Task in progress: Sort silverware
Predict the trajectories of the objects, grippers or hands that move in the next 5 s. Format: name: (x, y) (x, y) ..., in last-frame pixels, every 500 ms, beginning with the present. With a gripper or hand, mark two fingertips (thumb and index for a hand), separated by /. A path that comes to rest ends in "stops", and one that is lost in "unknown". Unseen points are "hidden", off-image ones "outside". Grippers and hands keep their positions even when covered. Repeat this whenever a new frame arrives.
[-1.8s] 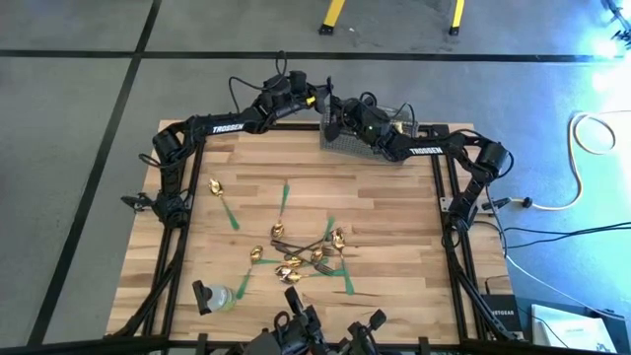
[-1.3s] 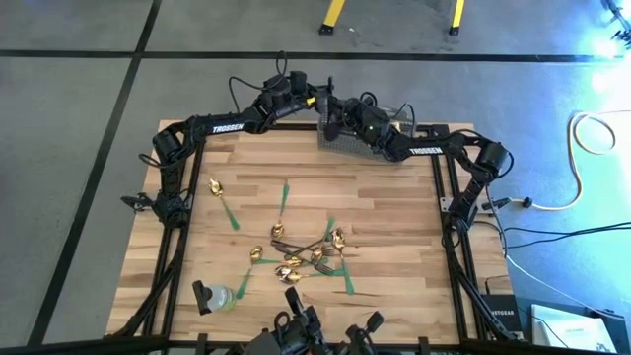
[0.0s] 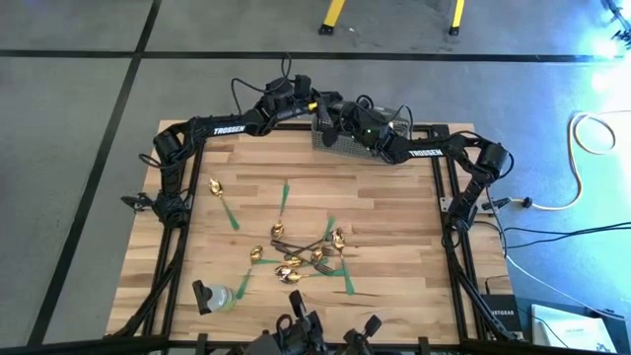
robot's left gripper: (338, 94)/(338, 94) (344, 105)/(344, 105) (346, 109)/(346, 109) (345, 112)/(345, 112) (341, 111)/(344, 114) (332, 92)/(335, 97) (312, 91)/(314, 102) (299, 140)/(300, 150) (296, 158)/(298, 169) stops
robot's right gripper: (327, 108)/(327, 108) (324, 115)/(324, 115) (326, 116)/(327, 116) (327, 119)/(327, 119) (326, 118)/(328, 116) (324, 122)/(330, 116) (335, 113)/(341, 107) (336, 130)/(340, 123) (329, 131)/(333, 126) (334, 123)/(340, 118) (340, 115)/(341, 115)

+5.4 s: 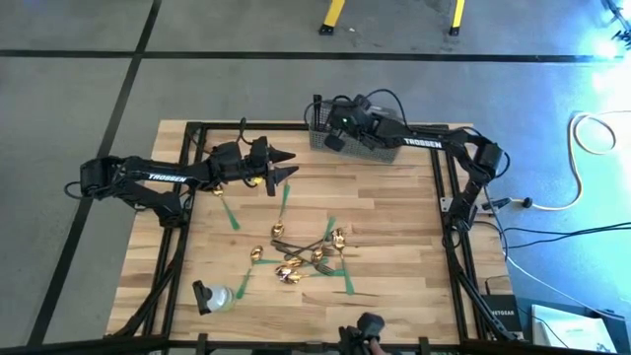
hand on the right: (369, 349)/(374, 340) (353, 343)/(359, 334) outside outside outside outside outside outside outside outside outside
robot's left gripper: (296, 157)/(298, 168) (296, 157)/(298, 168) (295, 158)/(298, 169) (293, 180)/(295, 192) (286, 203)/(288, 216) (284, 217)/(284, 231) (276, 212)/(277, 226) (258, 207)/(259, 220) stops
robot's right gripper: (337, 116)/(337, 116) (330, 113)/(330, 113) (313, 122)/(313, 122) (314, 206)/(314, 205) (306, 226)/(306, 226) (295, 216)/(293, 211) (292, 218)/(288, 214) (283, 210)/(279, 206) (286, 207)/(282, 204) (280, 208)/(279, 207) (280, 209)/(280, 209)

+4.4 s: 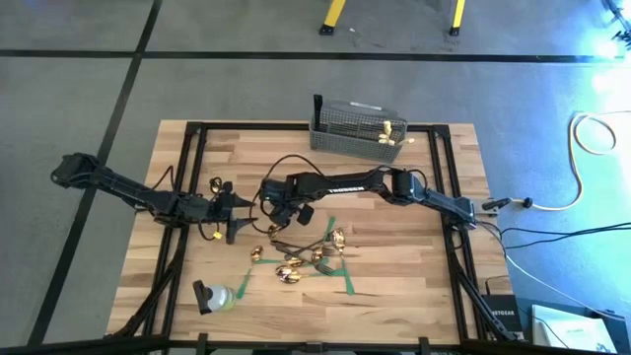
robot's left gripper: (257, 206)/(258, 218) (257, 206)/(258, 218) (262, 201)/(262, 214) (275, 206)/(271, 218) (274, 210)/(267, 220) (275, 213)/(272, 217) (294, 207)/(294, 207) (306, 221)/(305, 224) (299, 207)/(301, 218) (294, 203)/(296, 219) (289, 203)/(291, 216)
robot's right gripper: (279, 207)/(277, 205) (281, 211)/(280, 211) (301, 216)/(301, 216) (312, 217)/(312, 217) (335, 219)/(335, 219) (349, 238)/(349, 238) (355, 247)/(355, 247) (361, 254)/(361, 254) (362, 252)/(362, 252) (361, 250)/(361, 250) (356, 247)/(356, 247)

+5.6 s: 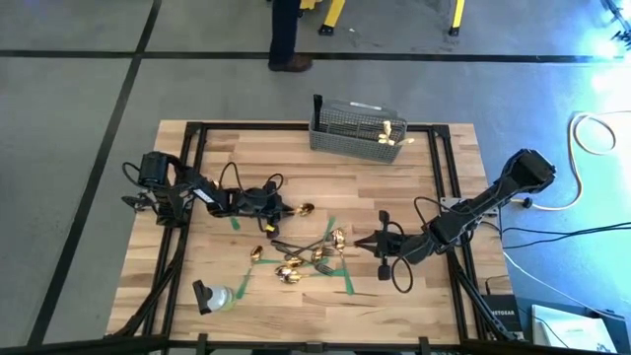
small green-handled gold spoon: (284, 212) (284, 212) (298, 201) (319, 177) (329, 134) (338, 125) (339, 128) (343, 132) stops
hand on the left: outside outside outside outside outside (321, 344)/(303, 341) (323, 327)/(308, 321) (335, 332)/(318, 318) (338, 324)/(315, 313) (324, 323)/(317, 316) outside
robot's left gripper: (292, 211)/(292, 213) (292, 212)/(292, 212) (304, 205)/(304, 205) (325, 180)/(325, 180) (327, 129)/(327, 129) (337, 116)/(337, 116) (329, 112)/(329, 112) (335, 120)/(335, 120) (344, 114)/(338, 118) (337, 100)/(332, 107) (322, 94)/(323, 105)
robot's right gripper: (354, 244)/(354, 244) (355, 246)/(355, 246) (366, 241)/(366, 241) (370, 242)/(370, 242) (364, 244)/(364, 244) (363, 248)/(363, 248) (362, 248)/(362, 248) (361, 240)/(361, 240) (361, 241)/(361, 241) stops

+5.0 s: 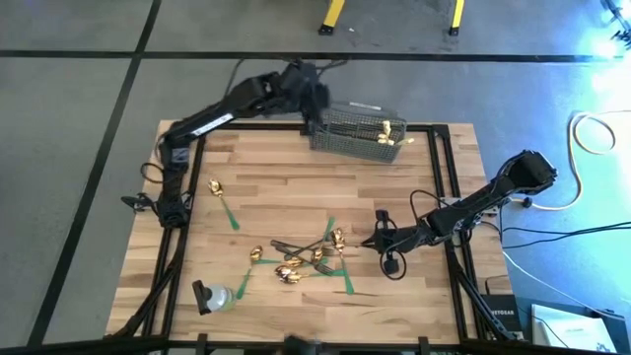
large green-handled gold spoon: (343, 262) (343, 262) (343, 262) (343, 262) (343, 262) (343, 262) (359, 244) (368, 131) (345, 126) (344, 130) (343, 133)
hand on the right: outside outside outside outside outside outside outside outside (385, 321)/(388, 307) (385, 323)/(386, 310) (377, 329)/(385, 321)
robot's left gripper: (322, 94)/(323, 105) (330, 216)/(326, 225) (341, 258)/(338, 268) (316, 248)/(316, 258) (305, 247)/(304, 258) stops
robot's right gripper: (361, 245)/(361, 245) (357, 247)/(356, 246) (354, 254)/(349, 247) (349, 262)/(341, 260) (346, 261)/(339, 262) (343, 262)/(342, 262) (352, 245)/(352, 245) (345, 164)/(345, 164) (329, 126)/(329, 126) (331, 129)/(331, 129) (334, 130)/(333, 125)

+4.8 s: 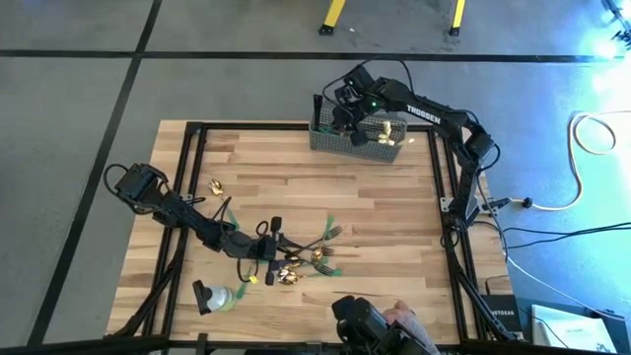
dark metal fork: (314, 243) (314, 243) (314, 243) (314, 243) (314, 243) (315, 243) (315, 232) (309, 188) (301, 137) (305, 106) (304, 87)
small green-handled gold spoon: (323, 239) (323, 239) (323, 239) (323, 239) (323, 239) (325, 238) (327, 242) (325, 250) stops
hand on the right: (385, 323)/(385, 312) (366, 338)/(385, 335) outside outside outside outside outside outside outside outside outside
robot's left gripper: (304, 248)/(303, 259) (304, 248)/(303, 258) (300, 250)/(299, 260) (285, 244)/(285, 254) (285, 244)/(284, 253) (285, 243)/(284, 253) (285, 243)/(285, 252) (285, 242)/(285, 252) (284, 242)/(284, 252) (286, 223)/(288, 232) (287, 221)/(289, 230)
robot's right gripper: (333, 129)/(332, 126) (336, 134)/(334, 128) (328, 192)/(324, 188) (315, 241)/(312, 237) (314, 246)/(311, 241) (316, 245)/(316, 245) (321, 227)/(321, 227) (315, 198)/(315, 198) (303, 123)/(303, 123) (312, 98)/(312, 98) (308, 88)/(308, 88)

